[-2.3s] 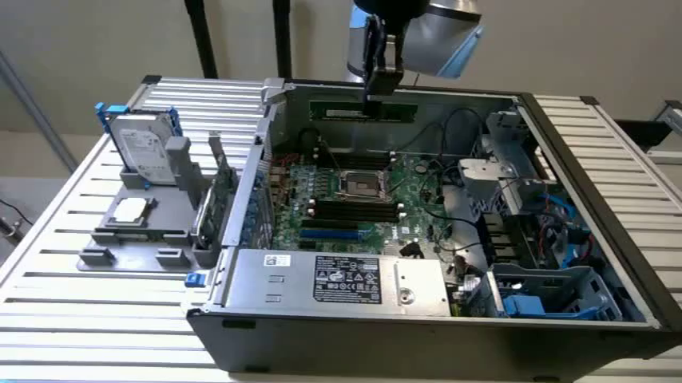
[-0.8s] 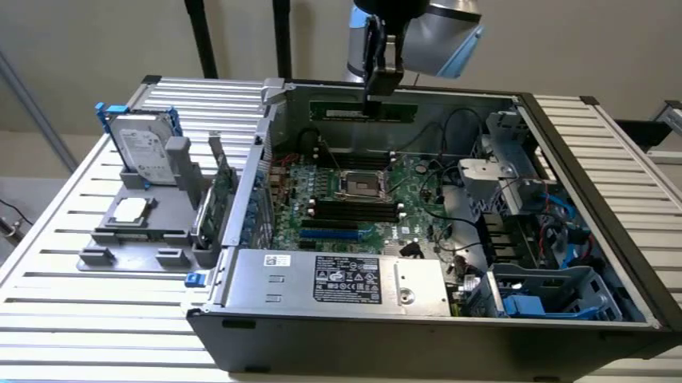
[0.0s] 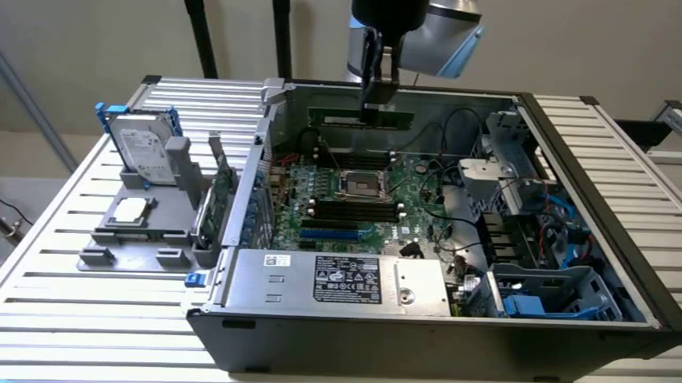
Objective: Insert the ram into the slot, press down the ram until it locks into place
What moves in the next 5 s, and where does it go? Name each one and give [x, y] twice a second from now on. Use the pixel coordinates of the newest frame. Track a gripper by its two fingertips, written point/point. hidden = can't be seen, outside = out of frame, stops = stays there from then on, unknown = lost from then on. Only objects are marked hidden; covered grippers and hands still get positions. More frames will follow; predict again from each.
green RAM module: [360, 118] [363, 122] [371, 128] [372, 134] [372, 140] [371, 146] [370, 152] [369, 159] [369, 165] [368, 170] [367, 176]
gripper: [367, 116]/[367, 118] [368, 121]/[368, 122] [378, 126]/[378, 128] [378, 132]/[378, 133] [377, 138]/[378, 139] [376, 145]/[377, 146] [376, 152]/[376, 153] [375, 158]/[375, 160] [374, 165]/[375, 166] [374, 171]/[374, 172] [372, 176]/[372, 178]

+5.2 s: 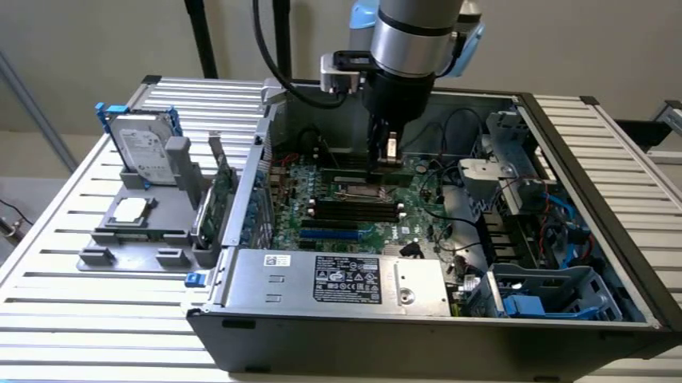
green RAM module: [367, 178] [364, 182] [363, 187] [362, 191] [361, 196] [360, 200] [359, 204] [358, 206] stops
gripper: [371, 178]/[371, 179] [368, 182]/[369, 184] [367, 187]/[367, 189] [366, 191]/[367, 193] [366, 196]/[366, 197] [365, 200]/[365, 202] [364, 204]/[364, 206] stops

